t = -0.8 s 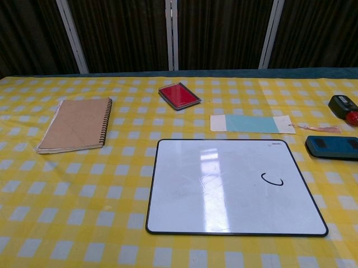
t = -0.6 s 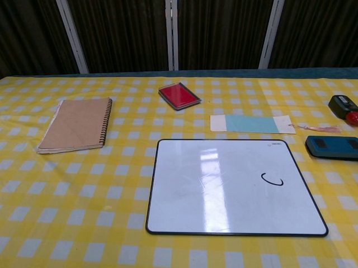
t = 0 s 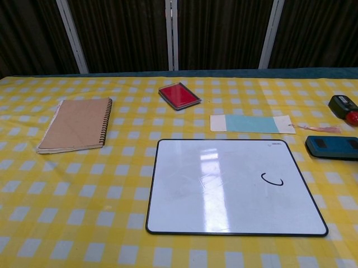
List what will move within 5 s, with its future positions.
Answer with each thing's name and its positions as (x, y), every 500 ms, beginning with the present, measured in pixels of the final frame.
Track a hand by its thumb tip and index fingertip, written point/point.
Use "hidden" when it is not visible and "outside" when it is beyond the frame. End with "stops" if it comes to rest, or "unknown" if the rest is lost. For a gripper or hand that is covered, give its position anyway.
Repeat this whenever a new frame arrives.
blue whiteboard eraser: (336, 148) (336, 148) (334, 146) (331, 145) (287, 150) (281, 157) (278, 184) (277, 189) (285, 160) (286, 195) (290, 160)
right robot hand: outside (357, 142)/(326, 112) (350, 148)/(325, 122) (343, 154)/(324, 132) (299, 161)/(278, 137) (293, 167)/(273, 145) (294, 194)/(266, 171) (293, 200)/(265, 177) (297, 171)/(275, 149) (303, 206)/(273, 182) (306, 173)/(278, 146)

